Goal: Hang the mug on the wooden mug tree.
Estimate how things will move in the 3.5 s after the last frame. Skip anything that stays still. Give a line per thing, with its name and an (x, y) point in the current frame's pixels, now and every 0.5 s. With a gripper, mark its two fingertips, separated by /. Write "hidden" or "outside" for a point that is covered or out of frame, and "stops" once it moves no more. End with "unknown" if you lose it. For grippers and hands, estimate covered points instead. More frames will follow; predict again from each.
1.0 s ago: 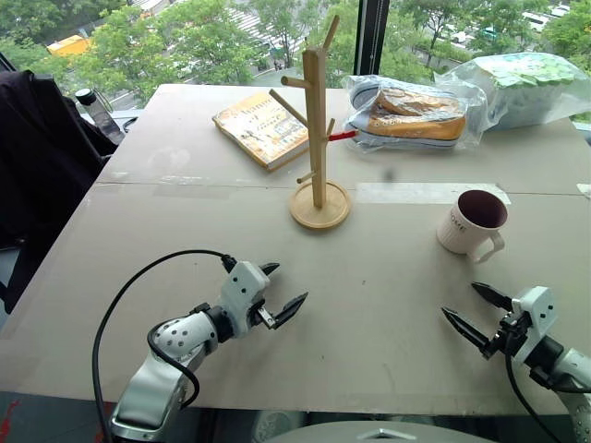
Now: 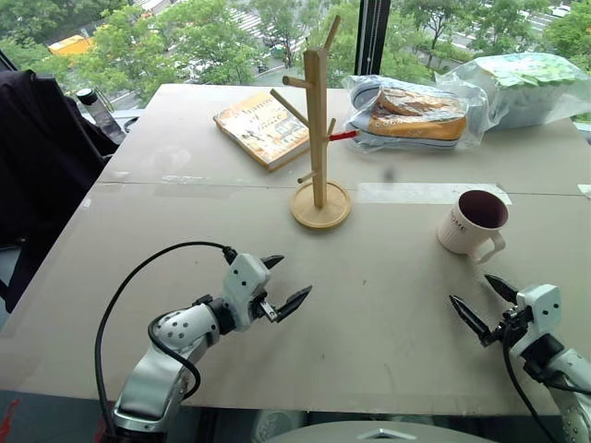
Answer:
pale pink mug: (472, 224) (472, 224) (472, 224) (456, 244) (401, 182) (370, 175) (344, 170) (339, 163)
left gripper: (284, 257)/(312, 285) (315, 243)/(337, 283) (331, 234)/(350, 282) (328, 236)/(348, 283) (292, 197)/(326, 222) (285, 199)/(322, 223) (284, 203)/(323, 229) (284, 206)/(325, 234)
right gripper: (450, 295)/(484, 274) (458, 263)/(500, 256) (477, 248)/(492, 249) (478, 252)/(487, 246) (428, 163)/(431, 154) (390, 148)/(391, 132) (358, 140)/(355, 115) (347, 134)/(346, 90)

